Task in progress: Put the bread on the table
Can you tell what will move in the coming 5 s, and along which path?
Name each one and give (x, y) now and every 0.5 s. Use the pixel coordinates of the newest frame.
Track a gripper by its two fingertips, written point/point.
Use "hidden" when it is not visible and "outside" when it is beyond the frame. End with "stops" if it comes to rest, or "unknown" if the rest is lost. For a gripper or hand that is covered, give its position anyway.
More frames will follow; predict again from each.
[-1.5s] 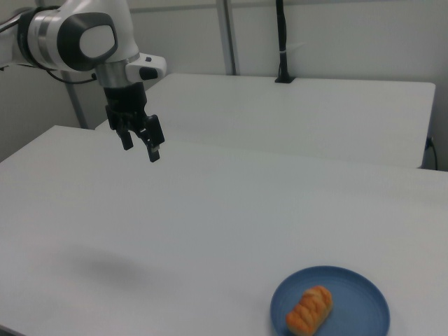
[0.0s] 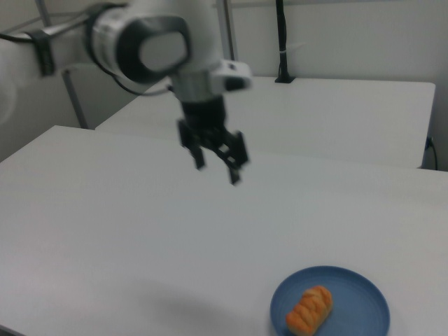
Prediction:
golden bread roll: (309, 311) (309, 311) (310, 311) (311, 311) (307, 303) (286, 261) (247, 226) (186, 201) (160, 213) (154, 245) (150, 263)
gripper: (233, 180)/(202, 167) (310, 264)/(273, 249) (323, 310)/(284, 292) (322, 323)/(295, 309) (311, 318)/(306, 316) (309, 290)/(305, 289) (230, 210)/(226, 209) (173, 189)/(170, 188) (152, 217)/(149, 216) (151, 253)/(148, 253) (157, 267)/(144, 264)

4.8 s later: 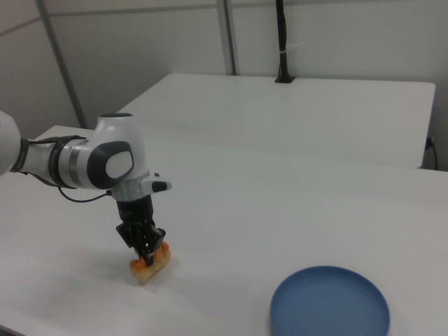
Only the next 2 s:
gripper: (150, 264)/(146, 263) (162, 267)/(138, 262) (166, 256)/(139, 250) (170, 184)/(144, 177) (167, 162)/(140, 155)

